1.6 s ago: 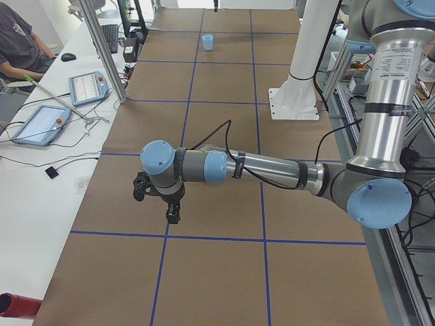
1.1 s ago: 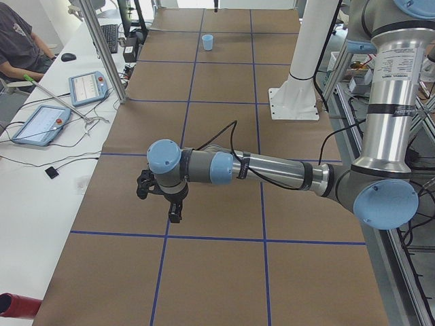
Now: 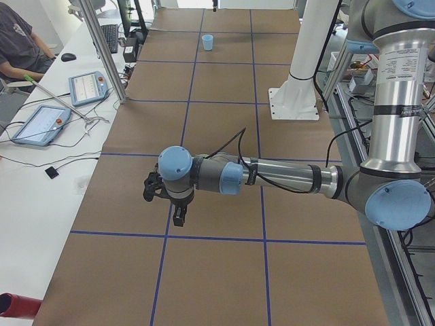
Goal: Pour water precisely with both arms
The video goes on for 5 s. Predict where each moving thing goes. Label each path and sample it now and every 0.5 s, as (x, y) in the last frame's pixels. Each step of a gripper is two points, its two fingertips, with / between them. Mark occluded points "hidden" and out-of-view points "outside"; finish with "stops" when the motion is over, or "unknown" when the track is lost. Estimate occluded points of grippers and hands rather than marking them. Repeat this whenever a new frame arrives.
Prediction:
pale green bowl: hidden hidden (201, 169) (201, 169) (201, 169) (201, 169) (201, 169) (201, 156) (201, 124) (202, 98) (206, 98)
robot's left gripper: (181, 220)/(187, 196) (181, 218)/(187, 194) (185, 201)/(190, 180) (198, 184)/(201, 166) (200, 181)/(203, 164) (199, 181)/(202, 165) (202, 180)/(204, 170) (200, 168)/(201, 166) (199, 126)/(199, 126) (205, 102)/(205, 102) (208, 102)/(208, 102)

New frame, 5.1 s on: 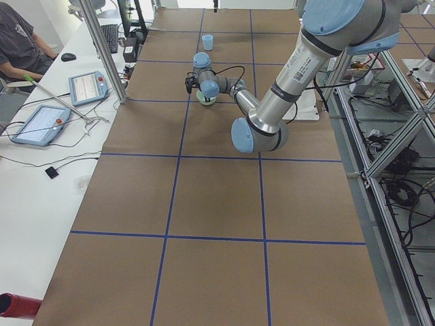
robot's right gripper: (217, 14)/(216, 9) (217, 14)/(217, 9) (218, 20)/(215, 16) (220, 29)/(215, 26) (220, 35)/(213, 31) (218, 39)/(212, 34) (216, 40)/(210, 35) (214, 42)/(209, 37) (214, 43)/(208, 38) stops

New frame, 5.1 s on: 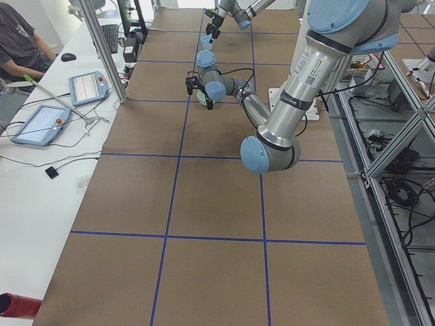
light blue cup: (207, 42) (200, 49) (192, 56) (194, 63) (199, 70) (203, 77) (203, 77) (203, 76) (205, 74) stops
robot's left gripper: (210, 110)/(208, 96) (207, 110)/(205, 96) (198, 121)/(198, 106) (194, 128)/(195, 113) stops
robot's right gripper: (212, 44)/(207, 41) (203, 45)/(199, 42) (196, 57)/(192, 53) (200, 71)/(194, 65) (205, 78)/(199, 71) (208, 81)/(202, 74) (207, 81)/(202, 74) (209, 82)/(204, 75) (210, 78)/(204, 70) (212, 77)/(205, 69) (214, 81)/(206, 74)

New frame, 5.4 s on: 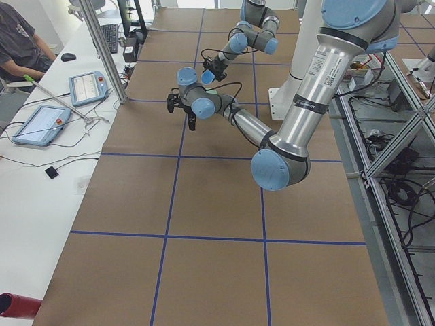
light blue cup: (208, 77) (207, 78) (205, 79) (204, 79) (204, 79) (203, 78) (203, 76) (203, 70) (203, 63) (202, 51) (201, 41)
robot's right gripper: (213, 82)/(205, 74) (212, 82)/(204, 75) (211, 80)/(202, 75) (210, 80)/(201, 75) (209, 79)/(200, 75) (209, 79)/(200, 75) (208, 77)/(199, 73) (208, 71)/(199, 65) (207, 69)/(200, 61) (206, 55)/(200, 47) (206, 45)/(201, 39)

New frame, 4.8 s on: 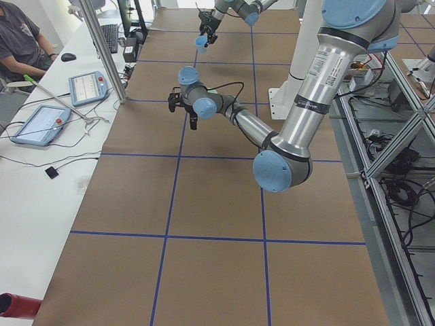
light blue cup: (201, 44) (201, 36) (199, 35) (197, 34) (198, 36) (201, 39) (203, 41) (204, 43) stops
robot's right gripper: (207, 48)/(201, 41) (206, 39)/(201, 34) (203, 36)/(199, 31) (202, 37)/(198, 32) (203, 38)/(199, 34) (206, 39)/(201, 35) (208, 42)/(204, 39) (210, 45)/(205, 42) stops

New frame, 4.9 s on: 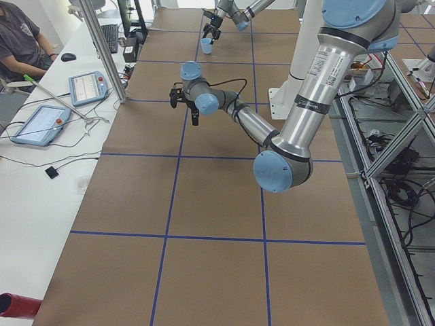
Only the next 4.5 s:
pale green bowl: hidden hidden hidden hidden hidden (207, 98) (207, 98) (206, 100) (204, 103) (202, 106)
robot's left gripper: (196, 125)/(197, 110) (197, 125)/(197, 110) (197, 125)/(197, 110) (197, 124)/(197, 109) (205, 113)/(204, 100) (207, 106)/(207, 94) (207, 108)/(206, 97) (208, 107)/(208, 101) (206, 101)/(206, 101) (203, 113)/(203, 112)
robot's right gripper: (212, 45)/(205, 41) (213, 41)/(206, 37) (213, 38)/(206, 35) (208, 30)/(202, 26) (204, 21)/(199, 14) (207, 18)/(202, 12) stops

